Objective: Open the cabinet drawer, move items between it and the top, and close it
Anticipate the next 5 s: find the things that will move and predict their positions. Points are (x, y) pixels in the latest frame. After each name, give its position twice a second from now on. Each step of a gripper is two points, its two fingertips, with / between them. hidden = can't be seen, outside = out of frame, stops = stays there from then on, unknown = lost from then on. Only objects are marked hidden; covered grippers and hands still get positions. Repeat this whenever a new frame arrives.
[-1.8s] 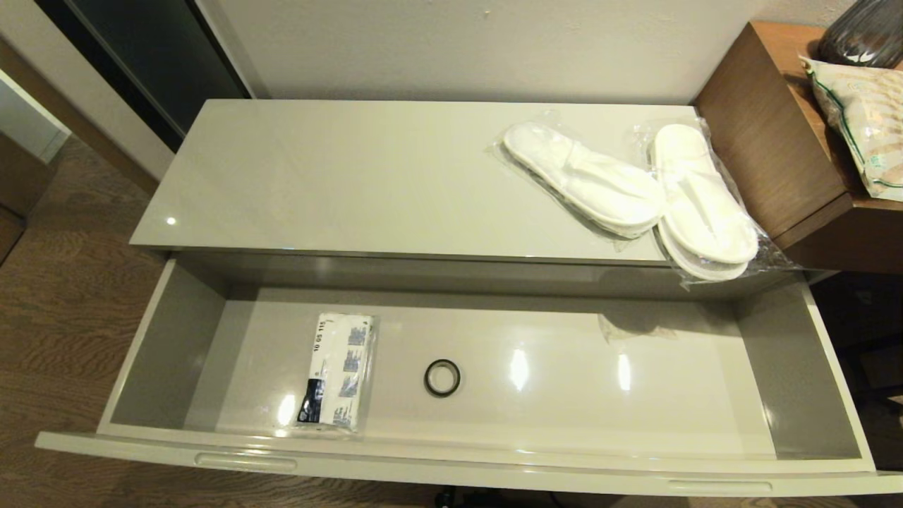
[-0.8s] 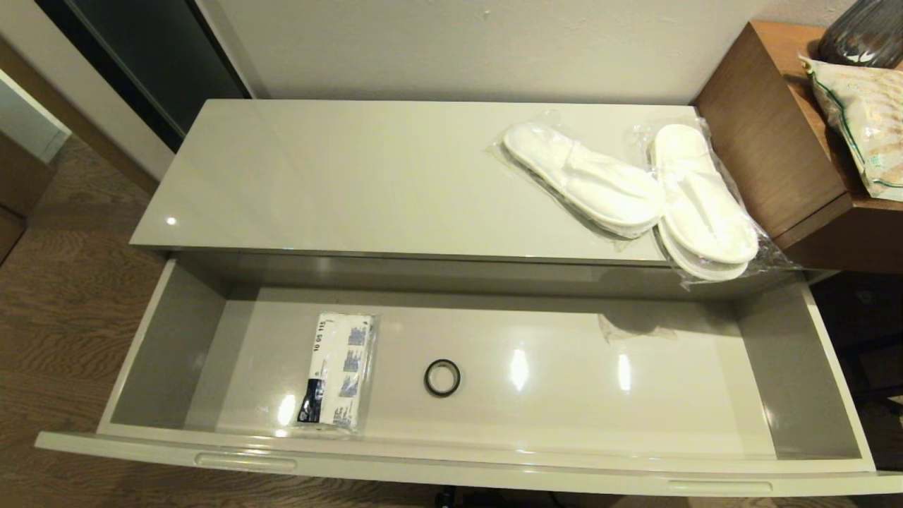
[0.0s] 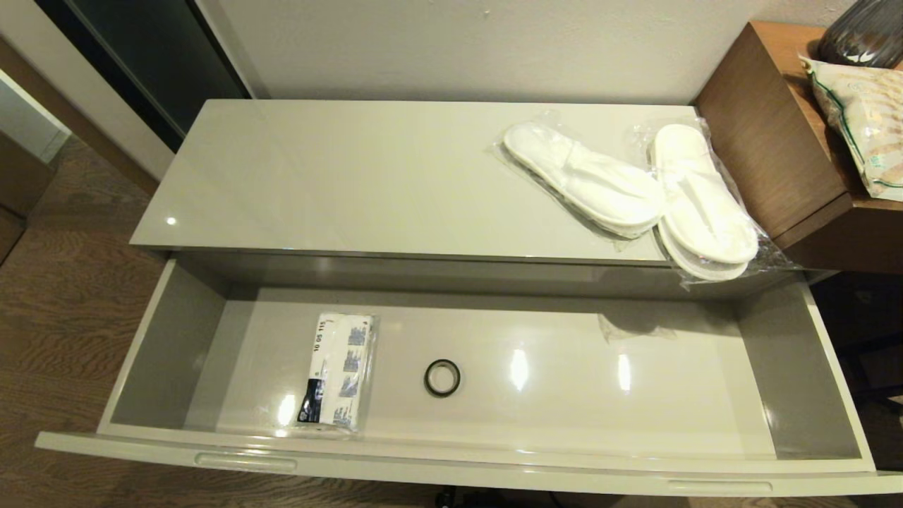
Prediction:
white and blue tissue pack: (337, 374) (333, 406) (326, 459) (327, 433) stops
robot's left gripper: outside outside outside outside outside outside/(65, 342) (208, 305)/(294, 300) (192, 390)/(288, 369) (185, 402)/(241, 405) (192, 429)/(205, 434) (262, 385)/(308, 404)

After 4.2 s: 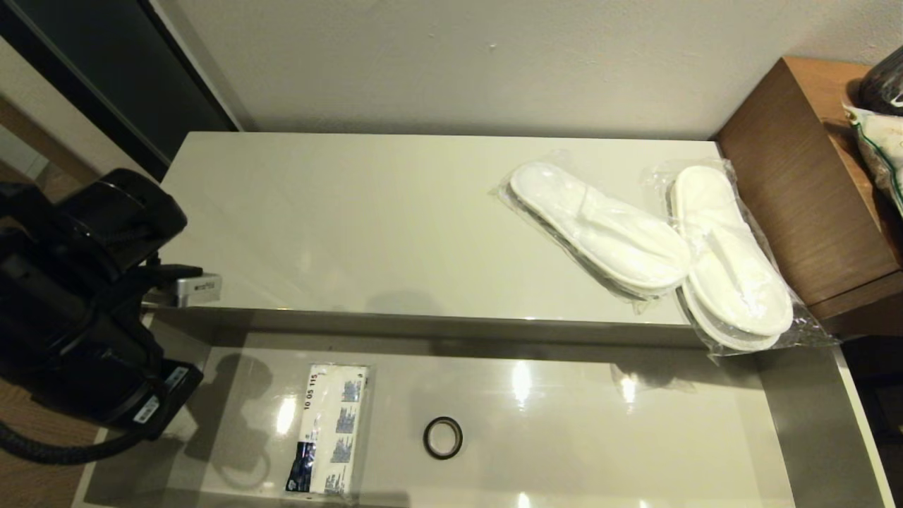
robot's left gripper: (177, 426)/(193, 430) (221, 401)/(253, 415) (273, 379)/(326, 395) (260, 414)/(333, 430) (262, 382)/(332, 414) (279, 349)/(344, 380) (277, 382)/(342, 409) (288, 361)/(356, 381) (261, 368)/(338, 393) (257, 430)/(336, 442) (274, 449)/(348, 453)

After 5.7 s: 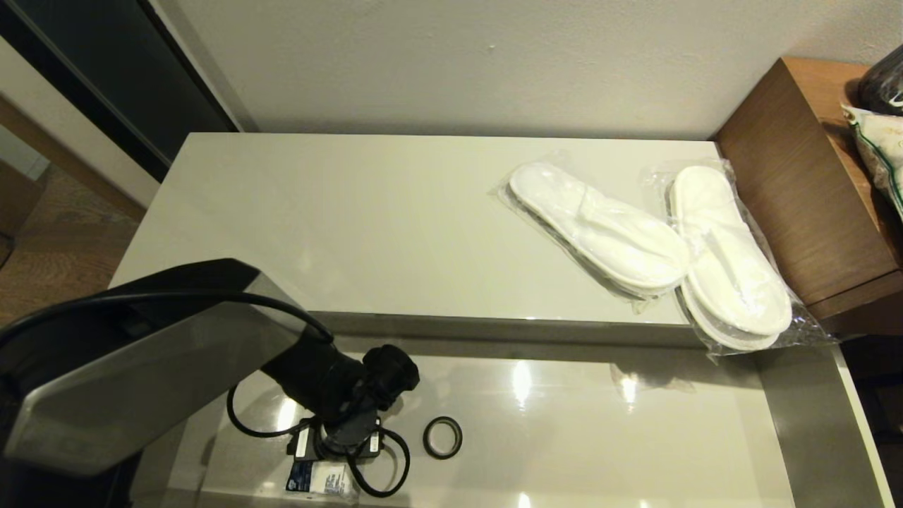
white and blue tissue pack: (327, 432) (327, 432) (327, 432) (333, 430) (334, 429) (334, 429) (334, 428) (334, 424) (334, 419) (334, 415) (306, 407)
robot's left gripper: (302, 443)/(368, 442) (300, 427)/(362, 423) (304, 428)/(365, 424) (310, 421)/(370, 417) (287, 395)/(355, 397) (290, 406)/(359, 407) (310, 430)/(376, 432) (318, 432)/(379, 431) (311, 413)/(367, 411) (324, 411)/(346, 410) (300, 395)/(317, 396)

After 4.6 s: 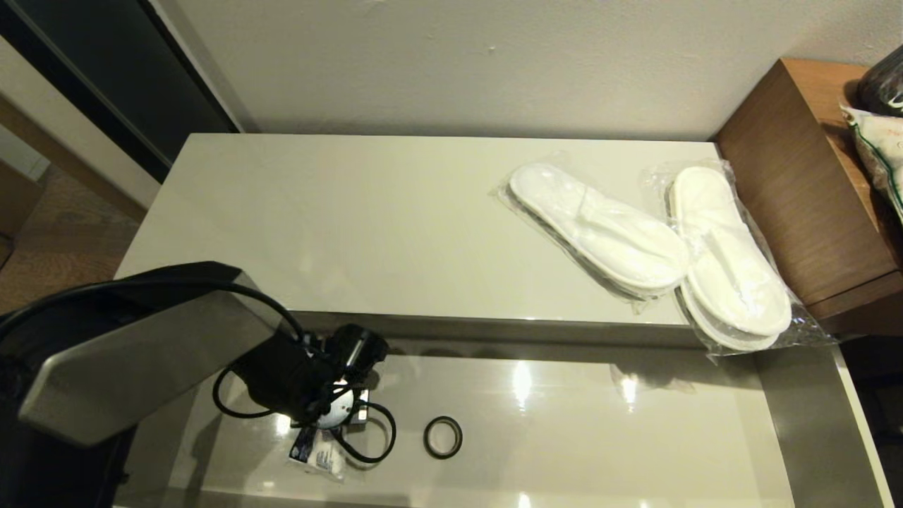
white and blue tissue pack: (334, 415) (299, 406) (318, 338) (341, 266) (346, 230) (335, 224) stops
robot's left gripper: (326, 406)/(342, 405) (291, 397)/(308, 399) (276, 397)/(296, 404) (321, 234)/(340, 241) (332, 220)/(370, 236) (294, 193)/(358, 217) (263, 234)/(310, 254) (125, 313)/(130, 314) outside outside outside

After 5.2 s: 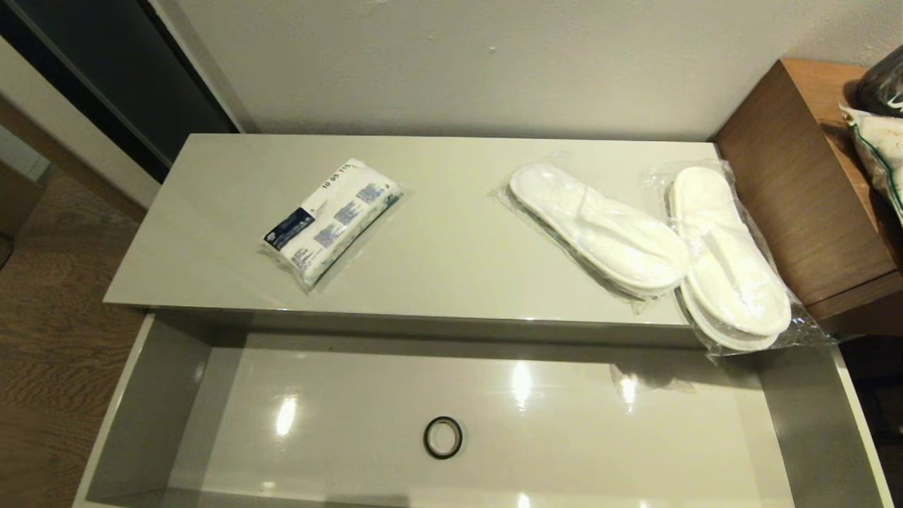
white and blue tissue pack: (332, 222) (332, 222) (332, 222) (332, 222) (334, 212) (339, 196) stops

